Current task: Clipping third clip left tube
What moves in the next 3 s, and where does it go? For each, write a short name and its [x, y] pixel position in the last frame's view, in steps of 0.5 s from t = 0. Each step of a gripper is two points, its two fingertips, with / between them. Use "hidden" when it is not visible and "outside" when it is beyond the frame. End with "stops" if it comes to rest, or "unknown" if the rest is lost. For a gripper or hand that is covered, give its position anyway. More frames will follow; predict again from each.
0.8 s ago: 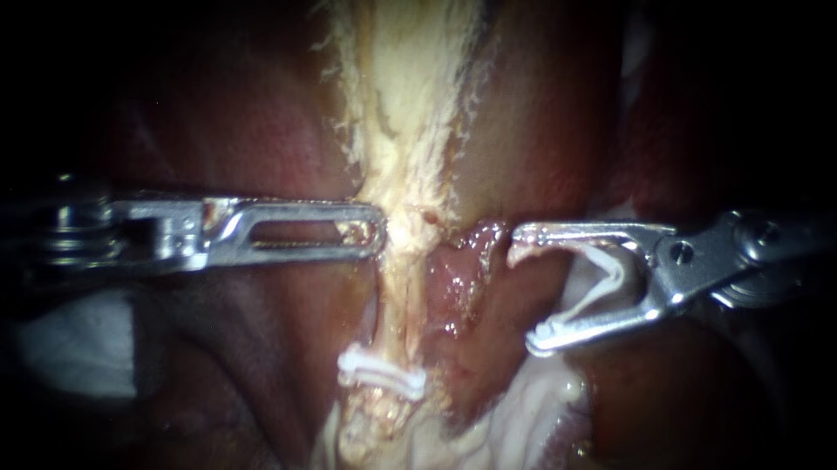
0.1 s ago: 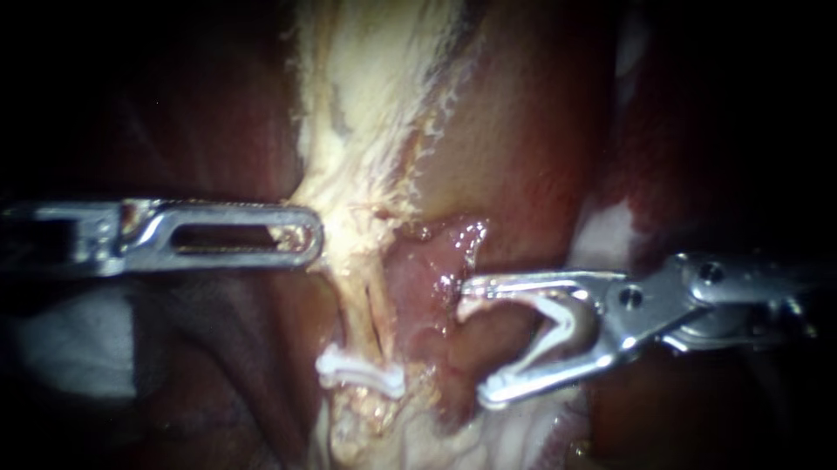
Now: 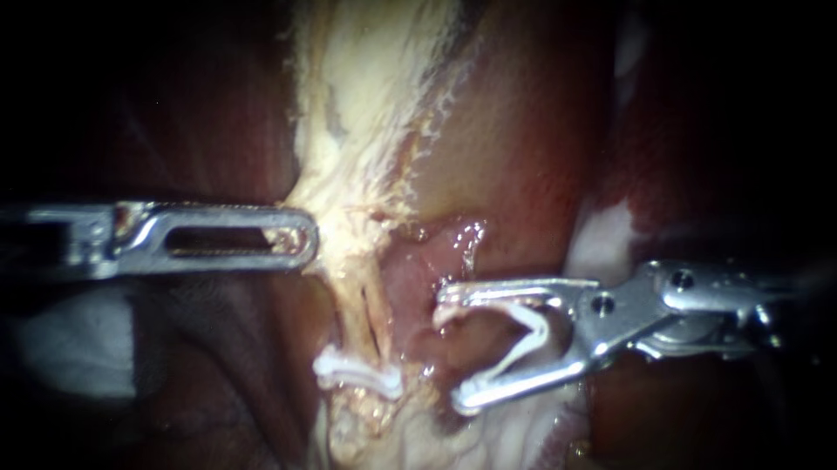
white V-shaped surgical clip: [502, 342] [407, 350] [394, 340] [372, 358] [348, 379] [340, 360] [347, 335]
left gripper: [316, 240]/[309, 236] [313, 248]/[303, 243] [310, 256]/[301, 250] [310, 258]/[301, 252] [313, 253]/[304, 248] [319, 252]/[309, 246] [321, 254]/[312, 249]
right gripper: [438, 299]/[458, 403] [352, 315]/[364, 403] [350, 303]/[348, 391] [326, 322]/[330, 412] [296, 345]/[310, 436] [281, 329]/[298, 417] [285, 307]/[301, 388]

